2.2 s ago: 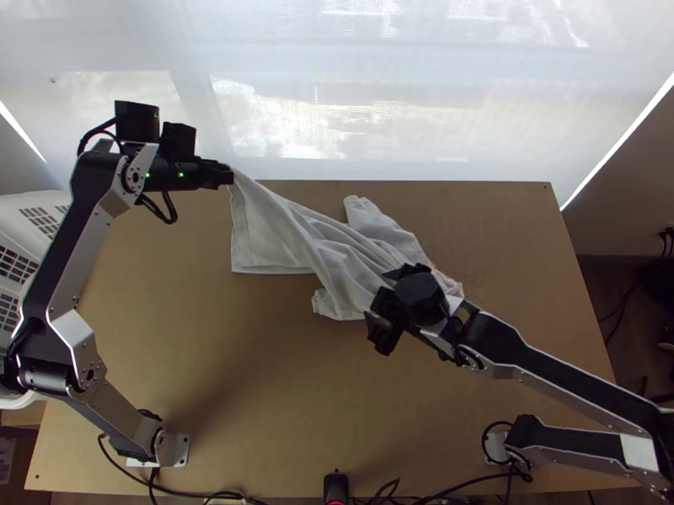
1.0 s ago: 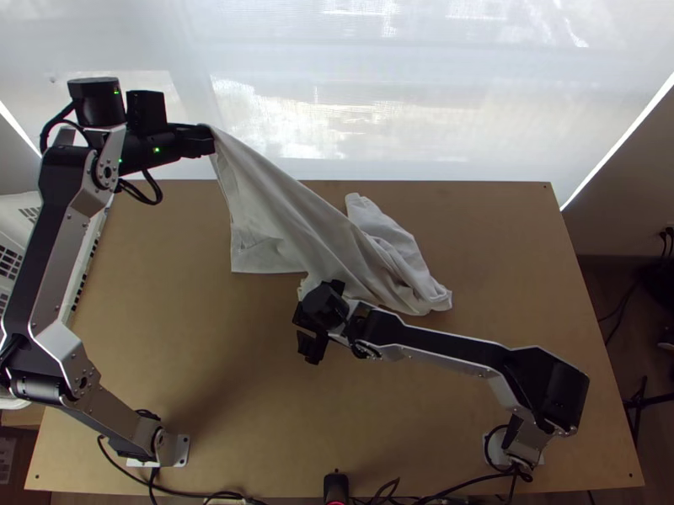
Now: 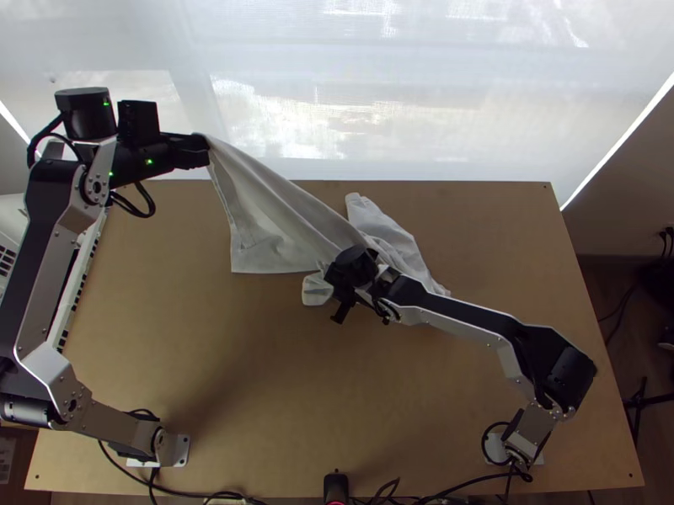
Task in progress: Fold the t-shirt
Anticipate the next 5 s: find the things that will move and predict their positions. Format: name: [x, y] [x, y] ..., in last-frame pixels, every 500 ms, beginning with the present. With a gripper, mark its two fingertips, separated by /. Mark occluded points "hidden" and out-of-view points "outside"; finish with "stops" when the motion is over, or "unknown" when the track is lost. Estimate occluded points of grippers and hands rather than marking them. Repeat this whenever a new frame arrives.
white t-shirt: [314, 239] [309, 234] [326, 237] [350, 252] [356, 258] [357, 259] [357, 259] [357, 259] [355, 259] [352, 259] [349, 256]
robot's left gripper: [215, 143]/[215, 143] [205, 151]/[205, 151] [196, 175]/[196, 175] [233, 248]/[233, 248] [252, 267]/[252, 267] [254, 265]/[254, 265] [253, 264]/[253, 264] [252, 265]/[252, 265] [248, 269]/[248, 269] [240, 267]/[240, 267] [206, 240]/[206, 240]
robot's right gripper: [332, 277]/[334, 274] [355, 250]/[355, 250] [430, 232]/[431, 231] [435, 247]/[438, 244] [445, 260]/[468, 245] [450, 258]/[481, 238] [444, 302]/[474, 278] [428, 315]/[454, 289] [413, 308]/[436, 282] [428, 280]/[429, 278] [461, 242]/[462, 242]

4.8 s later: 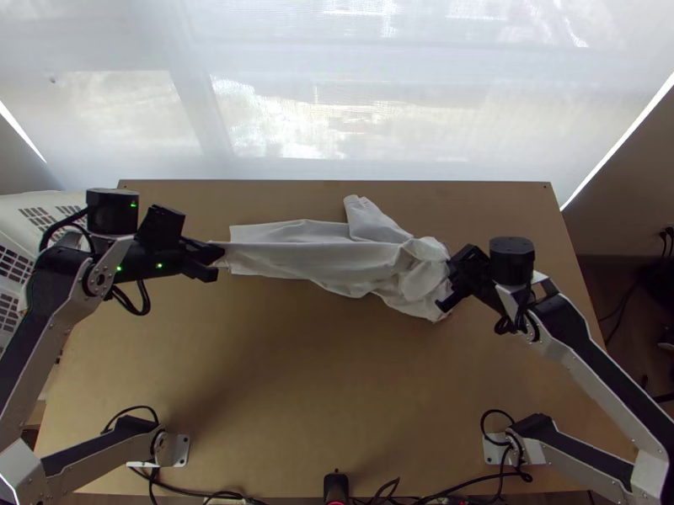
white t-shirt: [350, 260] [348, 250] [282, 233] [285, 297] [315, 371] [325, 364] [331, 336] [342, 328] [336, 322] [326, 322] [317, 325]
robot's left gripper: [224, 253]/[224, 253] [166, 210]/[166, 210] [30, 144]/[30, 144] outside [14, 290]/[14, 290] [83, 276]/[83, 276] [42, 223]/[42, 223] [88, 260]/[88, 260] [77, 257]/[77, 257] [97, 312]/[97, 312] [144, 287]/[144, 287]
robot's right gripper: [446, 258]/[446, 257] [495, 213]/[496, 212] [609, 173]/[611, 172] outside outside outside outside [668, 201]/[670, 200] [650, 179]/[652, 179] [633, 173]/[635, 173] [571, 169]/[572, 168]

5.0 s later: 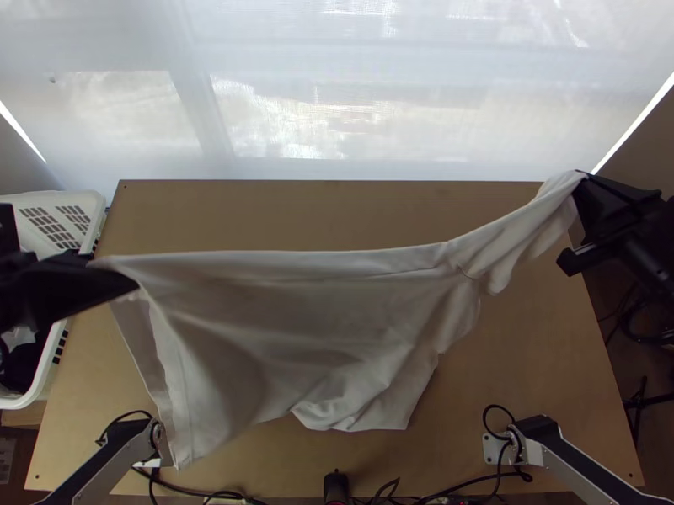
white t-shirt: [316, 325] [304, 290] [304, 270] [303, 279] [303, 287] [303, 292] stops
robot's left gripper: [143, 273]/[143, 273] [122, 141]/[122, 141] [186, 140]/[186, 140] [205, 156]/[205, 156] [229, 167]/[229, 167] [246, 175]/[246, 175] [232, 169]/[258, 170] [192, 216]/[220, 220] [169, 277]/[199, 284] [177, 303]/[206, 312] [188, 302]/[204, 307]
robot's right gripper: [565, 169]/[567, 168] [495, 156]/[497, 156] [449, 157]/[451, 157] [427, 165]/[428, 165] [413, 177]/[414, 176] [403, 186]/[405, 185] [392, 195]/[426, 178] [416, 223]/[455, 203] [426, 268]/[464, 242] [427, 290]/[463, 262] [427, 295]/[463, 267]

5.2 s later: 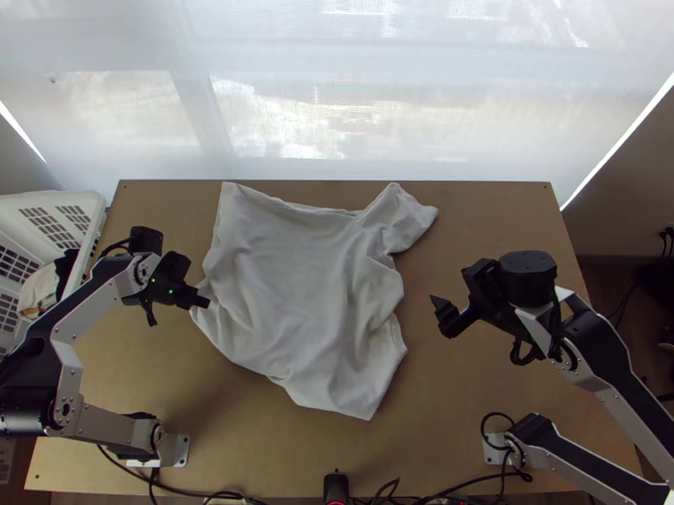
white t-shirt: [307, 291] [306, 290] [306, 288] [304, 286] [303, 286] [303, 285] [304, 281] [308, 268] [310, 257] [306, 256] [302, 255]
robot's left gripper: [195, 301]/[198, 302] [189, 284]/[189, 284] [176, 256]/[176, 256] [169, 241]/[169, 241] [168, 237]/[168, 237] [168, 236]/[168, 236] [165, 236]/[165, 236] [158, 241]/[158, 241] [157, 212]/[157, 212] [158, 212]/[158, 212] [146, 235]/[146, 235]
robot's right gripper: [426, 298]/[461, 269] [415, 328]/[445, 296] [395, 344]/[419, 310] [382, 360]/[403, 328] [387, 363]/[406, 336] [384, 361]/[390, 351] [392, 340]/[393, 339] [410, 284]/[410, 283] [412, 229]/[412, 229] [403, 220]/[404, 220] [391, 215]/[415, 206]

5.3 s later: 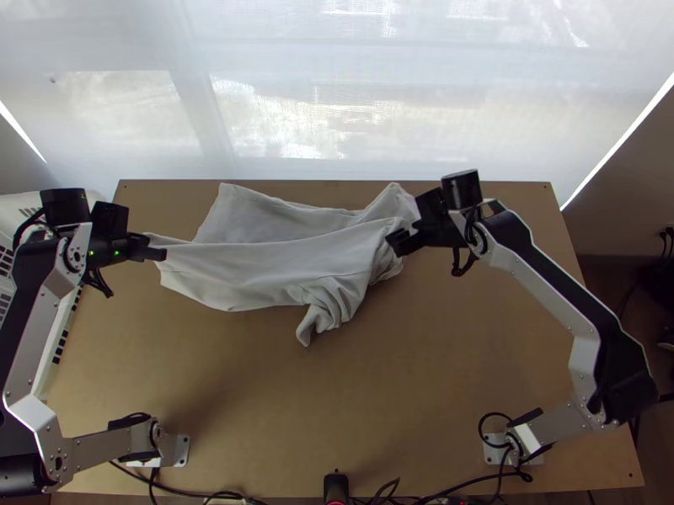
white t-shirt: [300, 255] [300, 254] [300, 254] [302, 254] [305, 254] [307, 255] [310, 257] stops
robot's left gripper: [150, 241]/[150, 241] [149, 243]/[149, 243] [150, 244]/[150, 244] [150, 243]/[150, 243] [160, 249]/[160, 249] [177, 261]/[177, 261] [203, 242]/[208, 243] [180, 247]/[206, 252] [188, 264]/[209, 268] [198, 275]/[205, 277] [192, 268]/[192, 268]
robot's right gripper: [380, 242]/[409, 227] [364, 308]/[390, 285] [343, 309]/[365, 288] [349, 295]/[350, 294] [365, 282]/[365, 282] [388, 280]/[388, 279] [393, 293]/[393, 292] [395, 296]/[395, 296] [393, 295]/[394, 295] [393, 293]/[393, 293] [400, 286]/[400, 286]

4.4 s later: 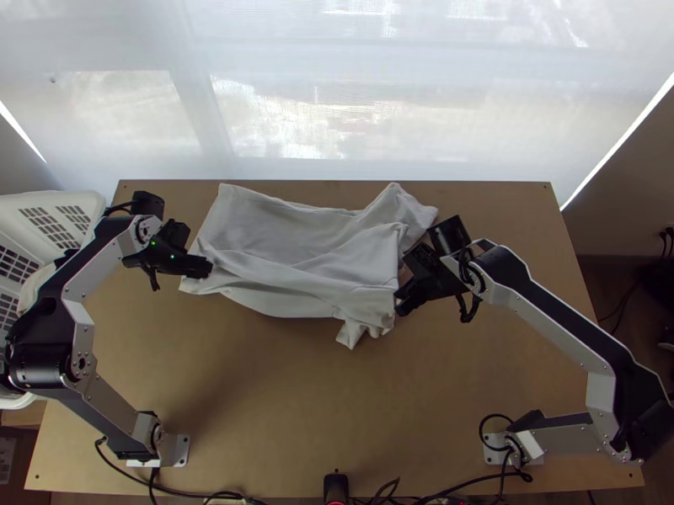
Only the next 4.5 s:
white t-shirt: [310, 258] [314, 257] [318, 257] [328, 269] [325, 301] [319, 320] stops
robot's left gripper: [194, 274]/[209, 277] [195, 273]/[195, 273] [172, 257]/[172, 257] [159, 275]/[159, 275] [162, 319]/[162, 319] [177, 362]/[184, 368] [147, 320]/[182, 340] [153, 274]/[185, 279] [184, 279]/[212, 279] [190, 283]/[218, 282]
robot's right gripper: [393, 294]/[393, 293] [398, 289]/[398, 288] [412, 283]/[412, 283] [422, 288]/[422, 288] [416, 359]/[416, 359] [416, 386]/[419, 382] [419, 331]/[442, 307] [427, 296]/[456, 274] [431, 297]/[461, 276] [435, 301]/[466, 280]

